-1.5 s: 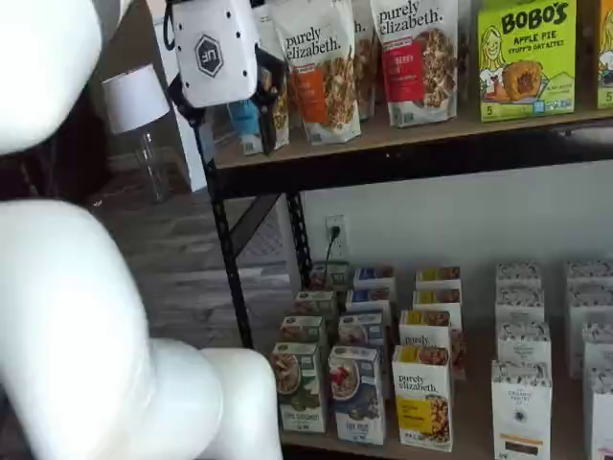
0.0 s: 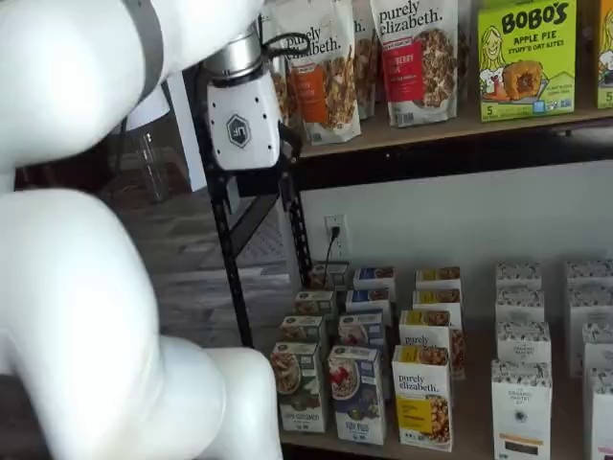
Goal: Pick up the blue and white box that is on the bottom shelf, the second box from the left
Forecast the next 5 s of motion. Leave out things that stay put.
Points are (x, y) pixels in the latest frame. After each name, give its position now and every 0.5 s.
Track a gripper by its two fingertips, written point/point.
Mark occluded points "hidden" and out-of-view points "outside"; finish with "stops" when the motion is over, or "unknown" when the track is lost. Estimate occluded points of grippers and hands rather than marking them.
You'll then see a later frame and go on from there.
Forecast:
gripper: (236, 204)/(285, 202) (250, 237)/(296, 237) (263, 264)/(306, 265) (272, 289)/(313, 288) (275, 304)/(315, 306) (282, 316)/(321, 318) (287, 326)/(325, 326) (292, 333)/(329, 333) (303, 340)/(338, 339) (311, 341)/(346, 341) (322, 338)/(356, 338)

